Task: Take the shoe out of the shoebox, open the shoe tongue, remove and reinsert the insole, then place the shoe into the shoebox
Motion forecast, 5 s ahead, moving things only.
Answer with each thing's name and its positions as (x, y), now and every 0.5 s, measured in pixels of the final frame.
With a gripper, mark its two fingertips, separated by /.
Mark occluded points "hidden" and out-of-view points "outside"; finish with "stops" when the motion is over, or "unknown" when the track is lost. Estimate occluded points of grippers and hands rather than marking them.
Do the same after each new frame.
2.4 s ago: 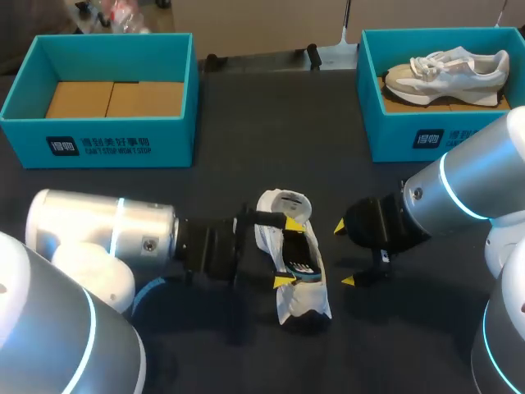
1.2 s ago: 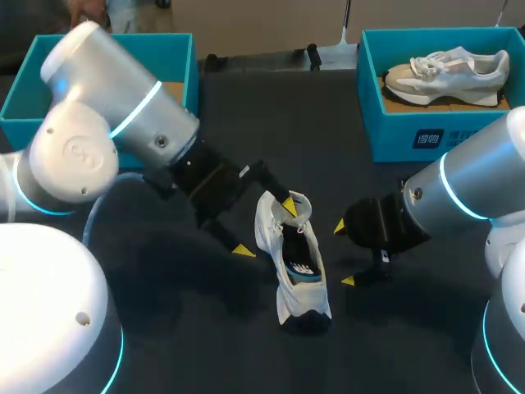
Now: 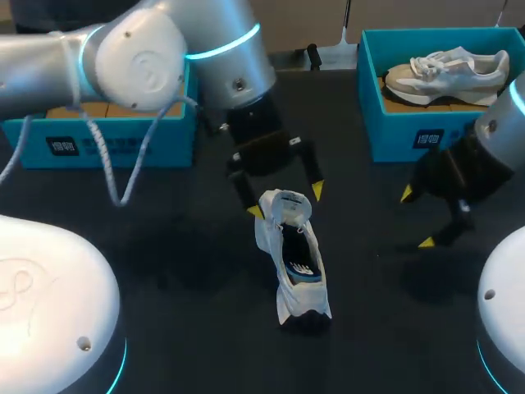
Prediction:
robot's left gripper: (314, 198)/(266, 217) (317, 205)/(272, 215) (301, 224)/(292, 225) (300, 245)/(300, 245) (296, 259)/(295, 259) (303, 269)/(302, 269) (300, 278)/(299, 279) (305, 282)/(304, 282) (290, 288)/(289, 288) (296, 287)/(295, 287) (293, 261)/(293, 261)
robot's right gripper: (423, 245)/(408, 204) (450, 223)/(433, 184) stops

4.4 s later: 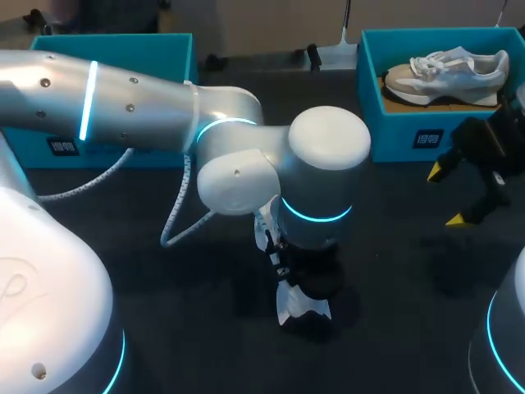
robot's left gripper: (295, 289)/(295, 289) (294, 266)/(293, 266) (294, 245)/(285, 250) (313, 242)/(270, 250) (310, 240)/(265, 247) (320, 235)/(274, 241) (326, 200)/(277, 205) (300, 178)/(254, 184) (308, 194)/(264, 201) (305, 203)/(280, 207) (301, 217)/(283, 219)

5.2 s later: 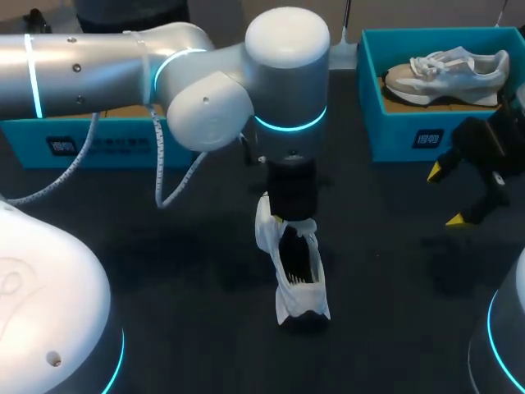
robot's left gripper: (300, 217)/(283, 219) (307, 210)/(286, 210) (310, 215)/(289, 211) (302, 213)/(285, 210) (297, 222)/(282, 220) (292, 242)/(289, 242) (294, 250)/(288, 251) (298, 233)/(271, 247) (305, 228)/(264, 253) (288, 239)/(263, 281) (271, 240)/(270, 288)

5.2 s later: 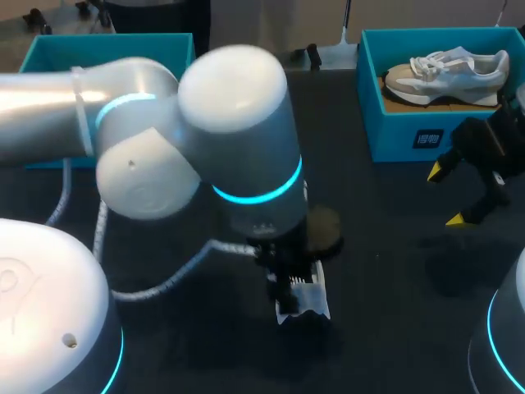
white sneaker with black logo: (293, 259) (293, 259) (293, 259) (293, 259) (293, 259) (293, 259) (292, 258) (287, 251) (283, 229) (281, 199) (279, 192)
robot's left gripper: (289, 259)/(292, 308) (313, 275)/(327, 322) (314, 271)/(329, 318) (313, 271)/(328, 318) (298, 276)/(312, 321) (303, 288)/(314, 333) (302, 305)/(308, 332) (303, 315)/(304, 324) (294, 290)/(294, 299) (287, 259)/(287, 267) (285, 257)/(285, 266)

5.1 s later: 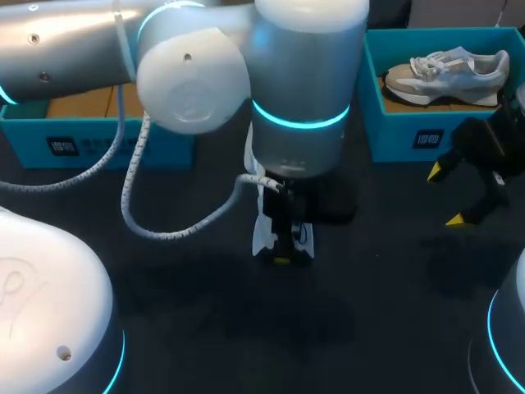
white sneaker with black logo: (279, 190) (251, 155) (220, 119) (187, 88) (187, 87) (165, 74) (118, 58) (85, 50) (66, 44) (51, 40) (42, 38)
robot's left gripper: (283, 251)/(283, 260) (252, 207)/(250, 214) (204, 161)/(202, 167) (173, 132)/(171, 137) (174, 131)/(172, 137) (149, 112)/(146, 117) (90, 92)/(86, 97) (38, 79)/(34, 83) (26, 71)/(22, 74) (26, 70)/(22, 74) (12, 68)/(7, 72)

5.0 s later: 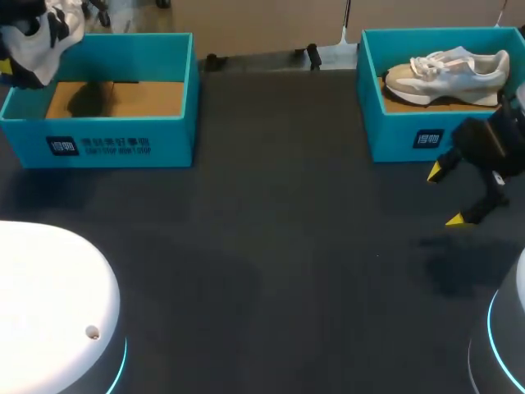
white sneaker with black logo: (42, 38) (39, 39) (52, 48) (65, 58) (76, 70) (87, 82) (99, 103) (107, 117) stops
robot's left gripper: (12, 68)/(7, 72) outside outside outside outside (20, 77)/(13, 75) (36, 103)/(29, 101) (48, 122)/(41, 121) (58, 123)/(35, 117) (55, 95)/(17, 89) (50, 86)/(10, 80)

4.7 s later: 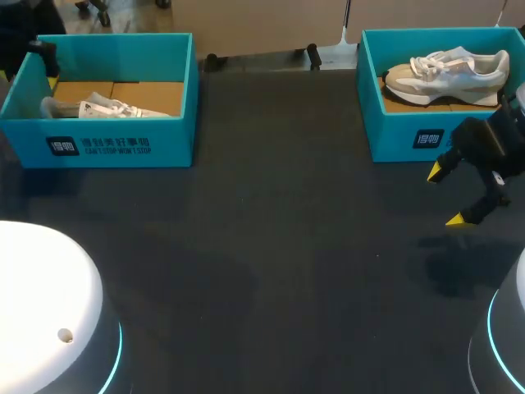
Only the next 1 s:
robot's left gripper: (51, 86)/(11, 80) (50, 86)/(10, 81) (39, 70)/outside
robot's right gripper: (449, 225)/(433, 184) (461, 210)/(452, 172) (470, 161)/(482, 133)

